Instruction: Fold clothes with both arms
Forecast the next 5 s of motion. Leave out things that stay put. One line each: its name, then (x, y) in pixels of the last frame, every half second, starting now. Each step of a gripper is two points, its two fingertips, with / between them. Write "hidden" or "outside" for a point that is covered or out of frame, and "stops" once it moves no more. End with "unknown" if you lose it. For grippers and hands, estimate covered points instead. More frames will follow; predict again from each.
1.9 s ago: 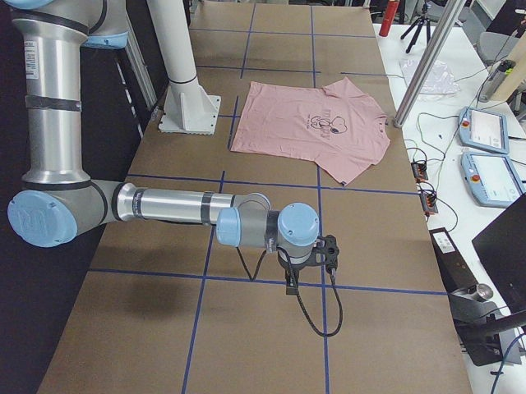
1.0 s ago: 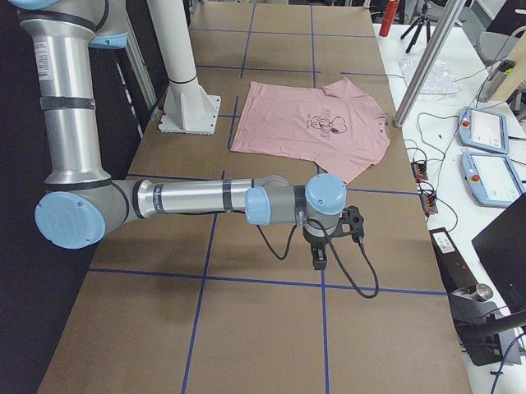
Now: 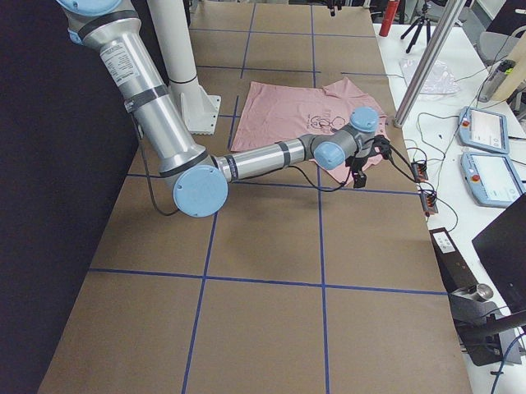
robot's left gripper: (338, 12)/(332, 18) (343, 23)/(339, 29) (343, 28)/(340, 34) stops
robot's right gripper: (348, 167)/(356, 186) (349, 163)/(353, 181) (347, 173)/(351, 190) (346, 174)/(350, 191) (343, 174)/(347, 191) (344, 178)/(347, 187) (346, 177)/(346, 178) (349, 155)/(349, 155) (354, 129)/(354, 130) (358, 123)/(358, 123) (353, 117)/(356, 126)

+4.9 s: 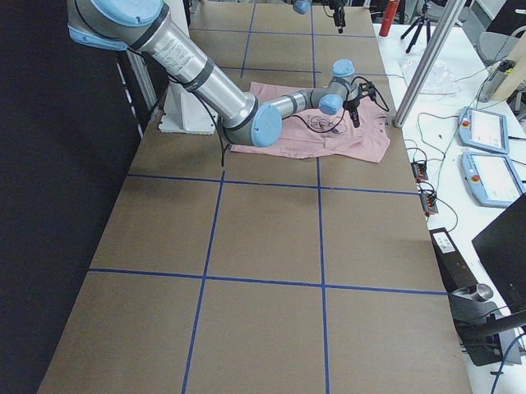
robot's left gripper: (343, 29)/(340, 35) (341, 49)/(340, 56) (342, 67)/(343, 75) (346, 71)/(347, 80) (347, 73)/(348, 82) (345, 76)/(346, 84) (345, 78)/(345, 85) (346, 82)/(346, 82) (348, 82)/(348, 82) (343, 100)/(343, 100) (342, 104)/(343, 106)
robot's right gripper: (354, 118)/(356, 126) (344, 113)/(346, 128) (335, 124)/(335, 141) (333, 128)/(334, 145) (333, 128)/(335, 145) (333, 128)/(335, 145) (333, 128)/(334, 144) (333, 128)/(334, 144) (333, 128)/(334, 145) (331, 132)/(333, 148) (331, 133)/(332, 149)

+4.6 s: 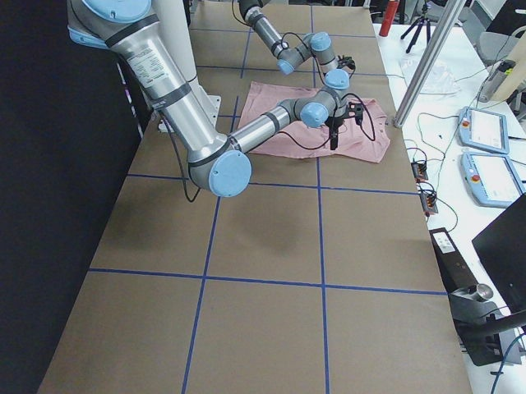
robot's left gripper: (342, 103)/(342, 103) (341, 102)/(344, 105) (327, 92)/(331, 97) (306, 70)/(308, 78) (297, 62)/(297, 70) stops
robot's right gripper: (331, 132)/(333, 149) (331, 133)/(332, 149) (320, 131)/(321, 148) (286, 134)/(283, 150) (256, 131)/(251, 146) (243, 135)/(238, 149) (241, 139)/(235, 153) (240, 140)/(234, 154) (237, 141)/(232, 154) (236, 144)/(232, 154) (235, 148)/(234, 151)

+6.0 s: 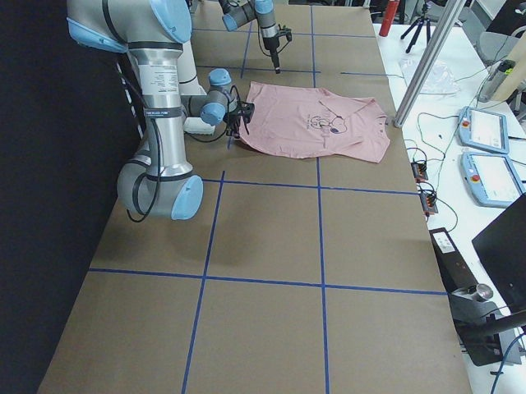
pink printed T-shirt: (311, 123) (311, 123) (311, 123) (311, 123) (311, 123) (311, 123) (310, 122) (299, 120) (285, 119) (295, 123) (304, 124)
robot's left gripper: (276, 67)/(278, 75) (255, 76)/(258, 85) (251, 79)/(254, 87) (251, 80)/(254, 88) (252, 82)/(254, 88) (253, 84)/(253, 84) (248, 74)/(248, 74) (231, 67)/(231, 67) (228, 65)/(228, 65) (256, 67)/(256, 67) (290, 74)/(290, 74)
robot's right gripper: (238, 138)/(238, 138) (239, 137)/(239, 137) (240, 137)/(240, 137) (240, 137)/(240, 137) (240, 137)/(240, 137) (240, 136)/(240, 136) (234, 136)/(234, 136) (210, 130)/(209, 130) (217, 124)/(217, 124) (261, 126)/(261, 126) (299, 141)/(299, 142)

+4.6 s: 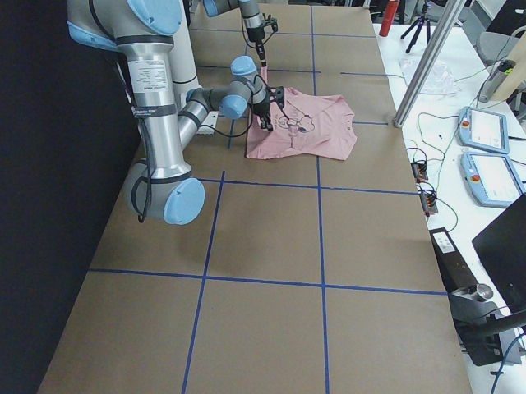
pink printed T-shirt: (298, 124) (307, 124) (311, 124) (315, 124) (318, 124) stops
robot's left gripper: (266, 68)/(266, 68) (300, 74)/(300, 75) (323, 78)/(323, 78) (332, 80)/(332, 80) (340, 81)/(340, 81) (342, 82)/(342, 82) (342, 82)/(343, 83) (339, 77)/(345, 84) stops
robot's right gripper: (273, 131)/(273, 131) (306, 143)/(306, 143) (332, 150)/(332, 150) (348, 149)/(348, 149) (353, 152)/(353, 153) (354, 151)/(354, 152) (352, 151)/(352, 153) (346, 143)/(346, 157) (318, 137)/(316, 154) (299, 141)/(293, 157) (292, 149)/(285, 165)

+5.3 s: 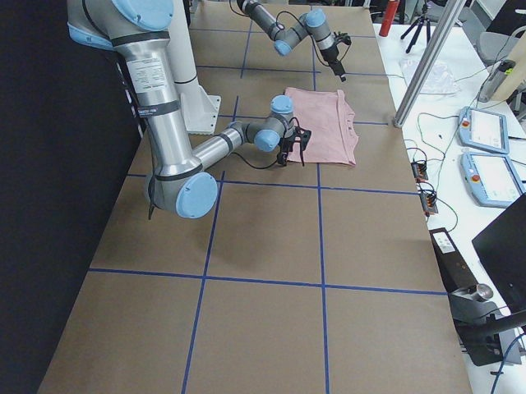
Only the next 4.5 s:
pink printed T-shirt: (319, 126) (316, 128) (311, 131) (281, 140) (261, 144) (255, 146) stops
robot's left gripper: (337, 76)/(343, 82) (336, 77)/(343, 82) (336, 76)/(342, 82) (335, 77)/(340, 83) (331, 81)/(336, 86) (313, 84)/(319, 90) (280, 91)/(286, 99) (265, 96)/(273, 104) (261, 98)/(268, 105) (261, 103)/(263, 106)
robot's right gripper: (290, 152)/(284, 165) (286, 157)/(285, 159) (275, 155)/(274, 155) (230, 147)/(230, 148) (198, 149)/(198, 149) (218, 125)/(210, 136) (253, 106)/(242, 121) (265, 100)/(255, 117) stops

